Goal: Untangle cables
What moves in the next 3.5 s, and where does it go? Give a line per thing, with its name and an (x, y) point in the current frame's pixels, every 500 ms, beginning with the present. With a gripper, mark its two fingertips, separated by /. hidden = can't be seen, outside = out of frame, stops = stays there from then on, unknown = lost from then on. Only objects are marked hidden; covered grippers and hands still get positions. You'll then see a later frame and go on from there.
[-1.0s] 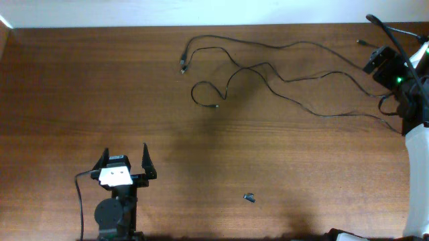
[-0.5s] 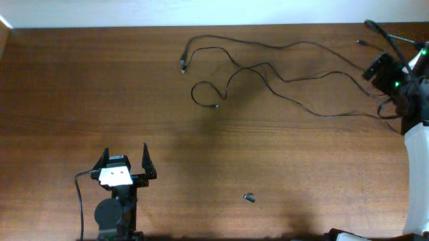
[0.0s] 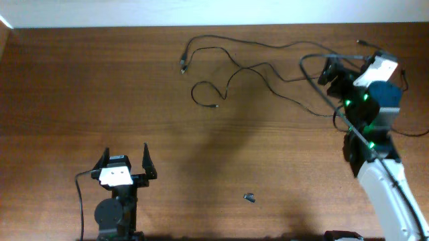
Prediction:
robot's right gripper: (330, 56)/(362, 66) (329, 110)/(361, 118) (326, 134)/(357, 141) (325, 141)/(356, 149) (324, 142)/(358, 147) (310, 146)/(347, 143) stops

